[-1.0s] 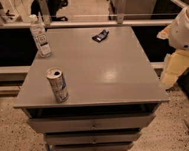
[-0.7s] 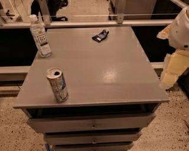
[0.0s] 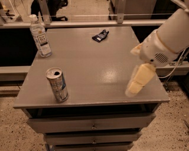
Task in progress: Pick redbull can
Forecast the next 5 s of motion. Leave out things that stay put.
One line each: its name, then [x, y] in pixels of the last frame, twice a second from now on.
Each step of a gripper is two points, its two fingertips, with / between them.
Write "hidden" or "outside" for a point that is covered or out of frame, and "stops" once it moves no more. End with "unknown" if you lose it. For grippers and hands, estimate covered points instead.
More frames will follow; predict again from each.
silver and blue Red Bull can: [58, 85] [58, 85] [58, 85] [58, 85] [58, 85] [58, 85] [58, 85] [58, 85] [59, 85] [66, 71] [73, 58]
robot gripper: [129, 94]/[132, 52] [100, 97]/[109, 59] [83, 95]/[96, 58] [78, 97]/[91, 59] [62, 101]/[73, 61] [52, 106]/[60, 64] [48, 113]/[55, 69] [48, 107]/[57, 75] [49, 98]/[58, 80] [55, 83]/[61, 68] [61, 68]/[65, 55]

